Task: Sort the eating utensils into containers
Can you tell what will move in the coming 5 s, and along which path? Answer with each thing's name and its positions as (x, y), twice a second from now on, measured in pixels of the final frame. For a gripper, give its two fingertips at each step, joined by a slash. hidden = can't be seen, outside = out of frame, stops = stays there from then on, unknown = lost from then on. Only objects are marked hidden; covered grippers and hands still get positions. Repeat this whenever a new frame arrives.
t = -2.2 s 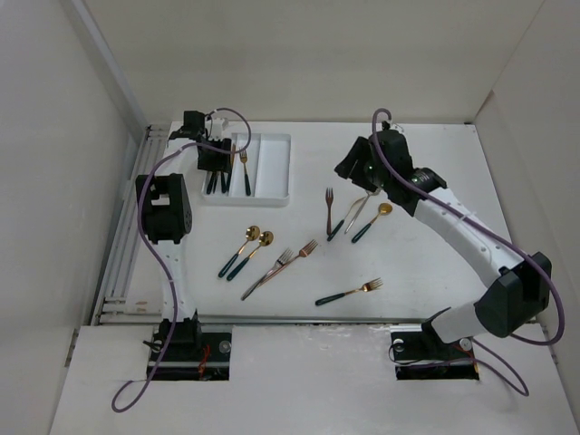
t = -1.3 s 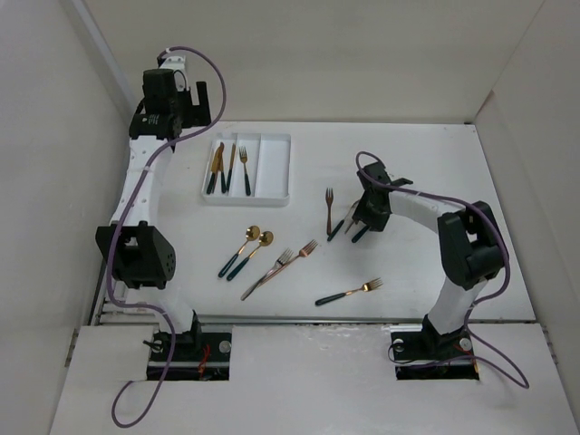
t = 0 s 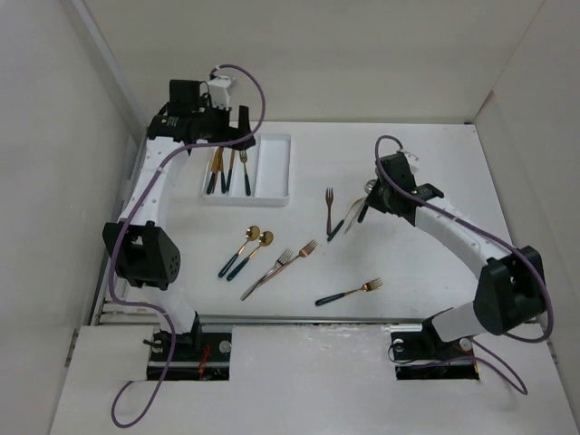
gold spoon with green handle: (371, 196) (325, 143) (315, 149) (298, 150) (277, 160) stops
silver spoon: (361, 208) (361, 208) (361, 208) (361, 208) (361, 208) (361, 208) (362, 208) (362, 208) (364, 197) (346, 177) (320, 167)
robot's left gripper: (229, 134)/(256, 142) (300, 165)/(314, 181) (301, 168)/(313, 179) (302, 173)/(305, 174) (273, 177)/(276, 177) (271, 175)/(278, 175) (264, 173)/(279, 174) (263, 155)/(278, 156) (260, 156)/(277, 158) (309, 160)/(321, 171) (312, 177)/(322, 185)
robot's right gripper: (368, 200)/(369, 201) (320, 154)/(322, 154) (306, 161)/(307, 162) (302, 160)/(306, 161) (330, 158)/(344, 166) (348, 201)/(353, 204) (362, 205)/(370, 209) (361, 204)/(367, 206) (374, 210)/(374, 210) (340, 167)/(340, 167) (323, 161)/(323, 161)

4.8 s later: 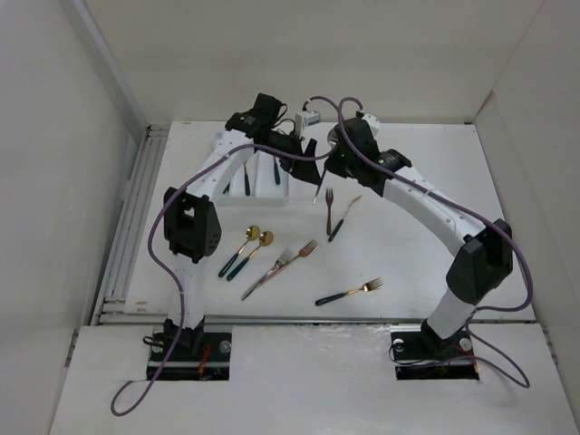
silver spoon: (325, 169) (315, 165) (291, 153) (268, 158) (272, 168) stops
gold fork with green handle: (344, 217) (344, 217) (344, 217) (344, 217) (344, 217) (344, 217) (341, 215) (342, 213) (344, 214) (353, 209) (342, 168)
robot's left gripper: (312, 173)/(322, 183) (315, 178)/(319, 181) (291, 169)/(293, 169) (270, 171)/(272, 171) (271, 176)/(279, 175) (264, 171)/(276, 171) (260, 153)/(274, 154) (260, 157)/(273, 158) (261, 157)/(274, 158) (265, 154)/(283, 158) (308, 169)/(322, 179)
robot's right gripper: (328, 162)/(328, 162) (318, 162)/(318, 162) (314, 161)/(320, 164) (339, 161)/(346, 165) (350, 194)/(363, 200) (338, 214)/(348, 217) (342, 214)/(342, 214) (340, 211)/(345, 213) (341, 218)/(346, 219) (352, 217)/(354, 217) (338, 157)/(339, 158)

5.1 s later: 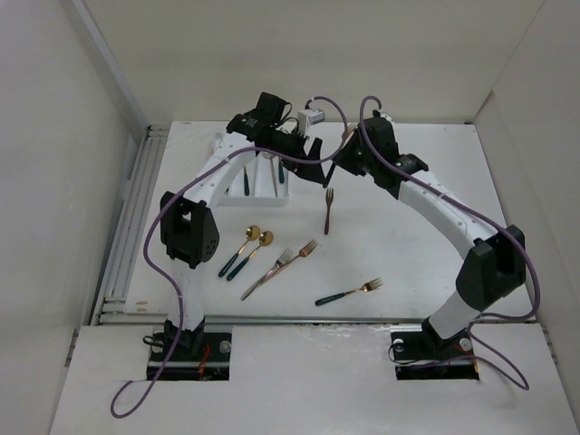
gold fork with green handle: (338, 157) (320, 154) (297, 148) (247, 147) (252, 169) stops
gold fork with green handle: (349, 293) (349, 293) (349, 293) (349, 293) (349, 293) (349, 293) (349, 293) (349, 293) (345, 291) (329, 233) (317, 147)
robot's left gripper: (312, 171)/(325, 181) (317, 170)/(328, 177) (310, 170)/(313, 171) (245, 160)/(249, 161) (246, 179)/(256, 179) (233, 159)/(250, 159) (159, 129)/(196, 120) (153, 138)/(190, 129) (141, 141)/(178, 132) (200, 151)/(229, 159) (249, 153)/(262, 174)
robot's right gripper: (335, 158)/(336, 159) (324, 159)/(325, 160) (314, 160)/(323, 166) (325, 170)/(339, 177) (331, 181)/(350, 190) (346, 222)/(366, 233) (327, 278)/(343, 292) (335, 292)/(346, 305) (334, 298)/(335, 300) (322, 247)/(324, 249) (309, 158)/(311, 159)

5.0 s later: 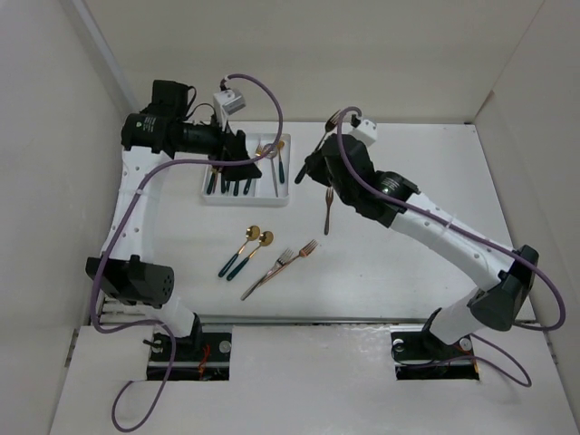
gold fork with green handle: (253, 169) (253, 169) (253, 169) (253, 169) (253, 169) (253, 168) (249, 164) (242, 163) stops
gold fork with green handle: (317, 148) (305, 140) (302, 142) (282, 151) (246, 161) stops
robot's left gripper: (249, 153)/(263, 174) (284, 171)/(296, 186) (291, 168)/(296, 173) (283, 170)/(286, 171) (250, 182)/(253, 182) (251, 179)/(256, 179) (246, 178)/(255, 178) (249, 176)/(251, 176) (242, 172)/(256, 174) (215, 132)/(239, 136) (224, 143)/(248, 149)
robot's right gripper: (309, 158)/(311, 159) (296, 152)/(298, 153) (291, 155)/(293, 156) (287, 157)/(301, 163) (296, 161)/(312, 167) (305, 157)/(320, 164) (307, 158)/(322, 165) (310, 162)/(325, 169) (319, 181)/(339, 188) (325, 215)/(337, 217) (334, 211)/(334, 211)

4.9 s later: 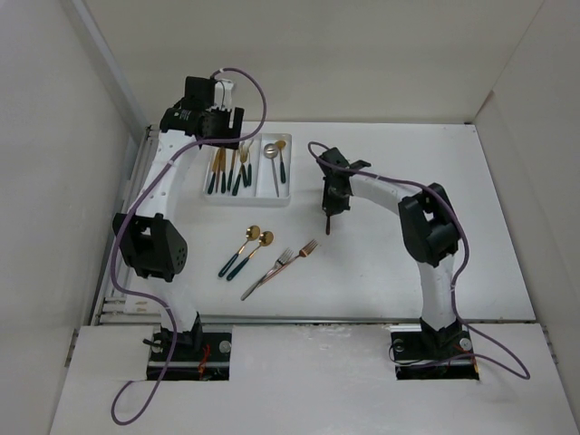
small dark copper fork: (329, 211) (329, 173) (298, 169) (270, 163) (249, 160) (253, 167) stops
gold spoon with green handle: (239, 251) (239, 251) (239, 251) (239, 251) (239, 251) (239, 251) (239, 251) (239, 250) (238, 248) (239, 248) (243, 219)
robot's left gripper: (212, 138)/(237, 143) (266, 167)/(285, 178) (283, 174)/(298, 184) (288, 185)/(290, 186) (248, 174)/(251, 174) (237, 169)/(252, 170) (220, 208)/(233, 218) (225, 252)/(236, 264) (227, 248)/(235, 256) (232, 255)/(234, 257) (236, 228)/(239, 230)
robot's right gripper: (330, 214)/(330, 214) (328, 177)/(328, 177) (294, 172)/(294, 172) (287, 170)/(292, 173) (294, 166)/(307, 175) (302, 175)/(318, 183) (304, 193)/(320, 199) (307, 201)/(323, 207) (309, 198)/(325, 204) stops

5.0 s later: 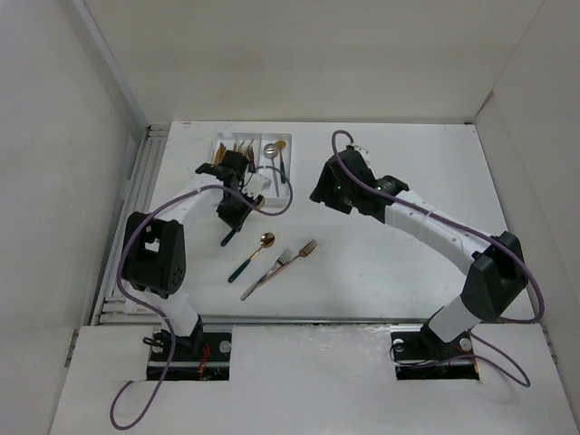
gold spoon with green handle: (243, 220) (259, 194) (275, 169) stops
gold spoon with green handle: (252, 256) (252, 256) (252, 256) (252, 256) (252, 256) (252, 256) (253, 254) (268, 233) (275, 180) (275, 165) (275, 166)
robot's left gripper: (237, 228)/(240, 230) (260, 178)/(263, 180) (275, 176)/(278, 176) (267, 170)/(278, 169) (238, 218)/(251, 233) (231, 259)/(241, 275) (242, 260)/(245, 263) (256, 241)/(258, 244) (279, 176)/(281, 176) (268, 167)/(280, 167) (265, 184)/(275, 193)
robot's right gripper: (312, 196)/(329, 202) (324, 191)/(340, 198) (328, 190)/(344, 197) (331, 190)/(347, 197) (325, 204)/(342, 210) (324, 212)/(340, 218) (328, 213)/(345, 220) (329, 215)/(345, 222) (341, 183)/(356, 192) (355, 177)/(370, 186) (343, 187)/(358, 195)

